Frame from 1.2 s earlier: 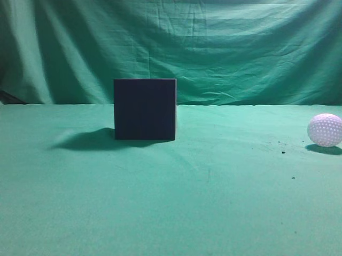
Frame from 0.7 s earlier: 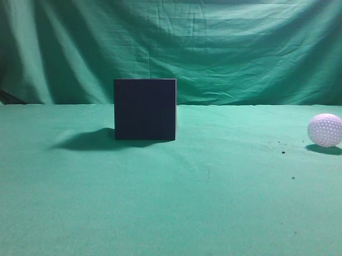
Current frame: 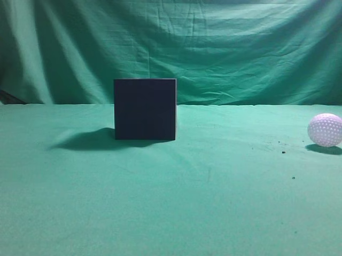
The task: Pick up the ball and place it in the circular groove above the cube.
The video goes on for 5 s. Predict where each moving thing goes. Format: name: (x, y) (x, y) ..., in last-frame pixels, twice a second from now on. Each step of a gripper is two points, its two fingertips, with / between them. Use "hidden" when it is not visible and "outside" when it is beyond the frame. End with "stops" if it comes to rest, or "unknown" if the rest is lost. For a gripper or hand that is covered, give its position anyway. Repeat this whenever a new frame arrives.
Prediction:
white dimpled ball: (325, 130) (325, 130) (325, 130) (325, 130) (324, 130) (307, 121) (222, 76) (154, 48) (152, 71) (149, 79) (149, 79)
robot's right gripper: outside outside outside (309, 99)/outside (292, 133)/(328, 129) (303, 140)/(324, 137) (213, 24)/(232, 26) (141, 59)/(160, 60) (137, 76)/(155, 76) (128, 41)/(159, 43) outside

